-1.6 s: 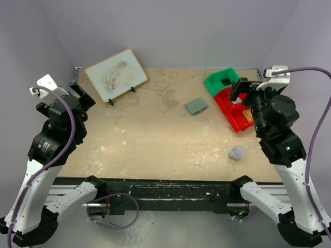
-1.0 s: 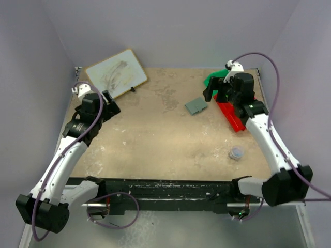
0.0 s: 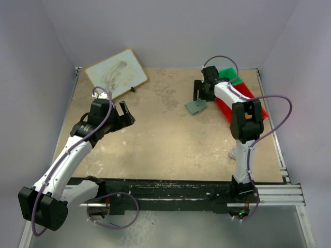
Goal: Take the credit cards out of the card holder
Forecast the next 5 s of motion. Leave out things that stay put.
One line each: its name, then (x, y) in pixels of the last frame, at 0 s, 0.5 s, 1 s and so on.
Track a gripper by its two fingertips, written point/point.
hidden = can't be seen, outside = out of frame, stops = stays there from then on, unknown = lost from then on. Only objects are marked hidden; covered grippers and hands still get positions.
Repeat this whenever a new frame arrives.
green card holder: (196, 106) (186, 117) (174, 127) (165, 131) stops
robot's left gripper: (117, 126)/(135, 120) (117, 127)/(134, 121) (120, 126)/(137, 120) (132, 127)/(147, 122) (153, 126)/(164, 124) (154, 139)/(162, 139) (153, 127)/(164, 126) (158, 135)/(164, 134) (157, 138)/(163, 137) stops
robot's right gripper: (195, 100)/(206, 100) (194, 108)/(203, 107) (173, 124)/(180, 121) (174, 118)/(181, 116) (172, 132)/(178, 133) (170, 130)/(176, 131) (173, 126)/(180, 126) (174, 131)/(179, 132) (174, 121)/(181, 120) (172, 125)/(178, 121) (169, 127)/(174, 123)

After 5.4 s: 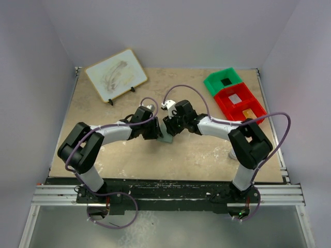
robot's right gripper: (167, 132)/(172, 127) (166, 134)/(171, 129) (167, 132)/(169, 130) (167, 131)/(169, 130) (171, 131)/(172, 130) (173, 129)/(178, 128) (171, 129)/(176, 129) (166, 129)/(176, 128) (173, 132)/(180, 131) (178, 132)/(182, 132) (176, 135)/(178, 135)

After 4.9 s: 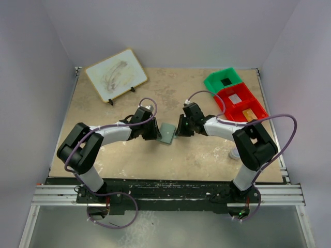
robot's left gripper: (157, 138)/(161, 137) (155, 139)/(160, 138) (150, 135)/(158, 133) (145, 134)/(155, 131) (146, 136)/(157, 133) (154, 134)/(163, 131) (160, 136)/(168, 134) (171, 136)/(178, 135) (178, 140)/(183, 140) (175, 143)/(181, 142) (163, 136)/(171, 136)
robot's right gripper: (176, 134)/(178, 134) (177, 134)/(177, 134) (169, 125)/(169, 125) (166, 126)/(166, 126) (183, 128)/(183, 128) (183, 134)/(183, 134) (182, 136)/(182, 136) (182, 136)/(182, 136) (187, 132)/(188, 132) (177, 125)/(178, 125) (176, 136)/(177, 137)

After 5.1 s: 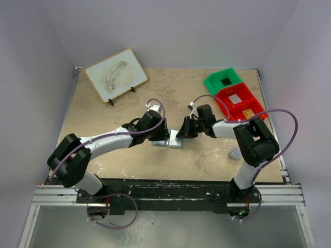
robot's left gripper: (161, 137)/(169, 136) (160, 140)/(167, 140) (161, 141)/(168, 140) (155, 138)/(164, 137) (159, 140)/(165, 139) (161, 141)/(165, 140) stops
robot's right gripper: (176, 136)/(177, 137) (174, 135)/(176, 135) (170, 137)/(171, 137) (170, 138)/(171, 138) (170, 138)/(171, 138) (169, 137)/(170, 138) (169, 138)/(170, 139) (168, 137)/(170, 138) (169, 138)/(169, 138) (171, 137)/(171, 137) (173, 137)/(173, 137)

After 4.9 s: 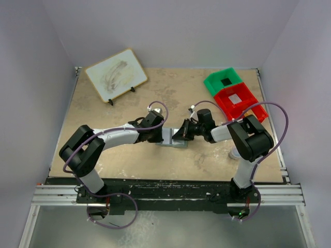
joined green and red bins: (235, 100) (235, 100) (235, 100) (235, 100) (235, 100) (235, 100) (235, 100) (235, 100) (235, 100) (231, 99) (215, 99)
robot's left gripper: (162, 140)/(162, 140) (161, 141)/(162, 141) (159, 139)/(164, 139) (167, 137)/(172, 136) (167, 137)/(171, 137) (165, 138)/(169, 137) (164, 136)/(169, 135) (163, 135)/(169, 135) (162, 134)/(168, 134) (160, 135)/(166, 134) (159, 136)/(165, 135)
robot's right gripper: (173, 137)/(173, 137) (176, 138)/(176, 138) (176, 138)/(176, 138) (177, 138)/(177, 139) (178, 134)/(180, 136) (209, 88)/(221, 93) (223, 90)/(234, 96) (221, 89)/(231, 94) (220, 87)/(229, 92) (215, 91)/(222, 94) (198, 98)/(205, 100)

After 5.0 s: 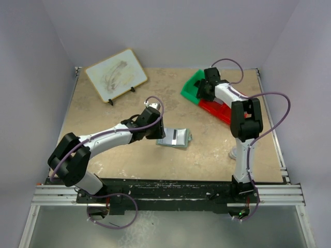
joined green and red bins: (215, 99) (199, 101) (193, 103) stops
silver card with black stripe: (171, 137) (171, 137) (171, 137) (171, 137) (171, 137) (171, 137) (171, 137) (173, 137) (175, 137) (176, 135) (179, 131)
robot's left gripper: (159, 136)/(165, 135) (157, 136)/(163, 135) (158, 135)/(163, 135) (161, 138)/(167, 137) (165, 136)/(171, 135) (167, 136)/(171, 136) (167, 137)/(170, 136) (167, 136)/(170, 136) (167, 137)/(170, 137) (167, 137)/(170, 137) (163, 139)/(167, 139)
robot's right gripper: (198, 98)/(205, 100) (178, 106)/(185, 106) (177, 102)/(186, 102) (176, 121)/(182, 122) (173, 134)/(177, 135) (174, 138)/(177, 139) (174, 139)/(175, 140) (179, 139)/(179, 139) (179, 137)/(179, 138) (178, 136)/(178, 136) (182, 131)/(182, 131)

